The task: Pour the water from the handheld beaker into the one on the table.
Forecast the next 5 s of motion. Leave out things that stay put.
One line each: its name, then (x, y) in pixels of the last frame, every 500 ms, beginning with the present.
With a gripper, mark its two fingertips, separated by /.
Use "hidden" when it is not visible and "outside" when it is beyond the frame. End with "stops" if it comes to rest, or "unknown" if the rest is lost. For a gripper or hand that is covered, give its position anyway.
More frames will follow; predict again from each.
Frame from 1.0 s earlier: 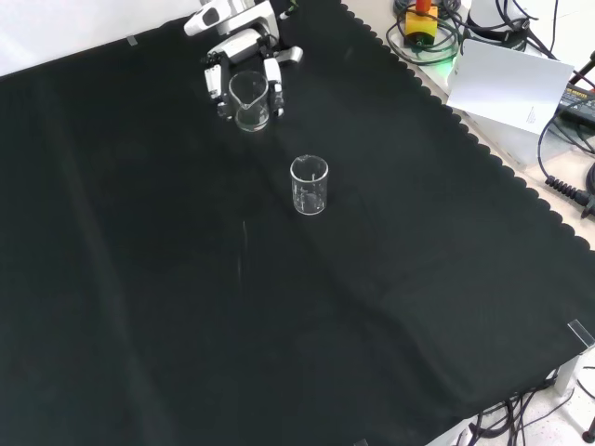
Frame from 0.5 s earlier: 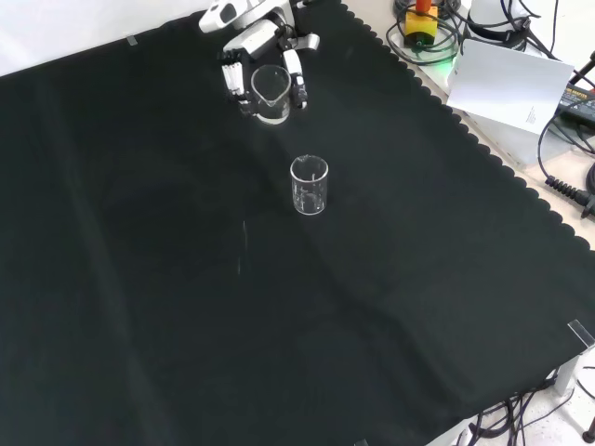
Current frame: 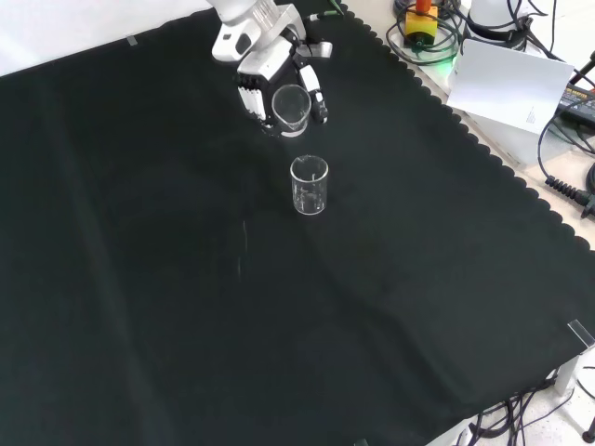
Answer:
clear glass beaker: (291, 111) (299, 121) (301, 125) (302, 126) (302, 129) (303, 131) (305, 133) (307, 135) (308, 136) stops
robot gripper: (272, 133)/(323, 120) (279, 143)/(330, 128) (281, 145)/(332, 130) (281, 147)/(333, 130) (281, 149)/(333, 131) (281, 151)/(333, 131) (283, 155)/(335, 134) (284, 156)/(336, 135) (285, 158)/(338, 136) stops

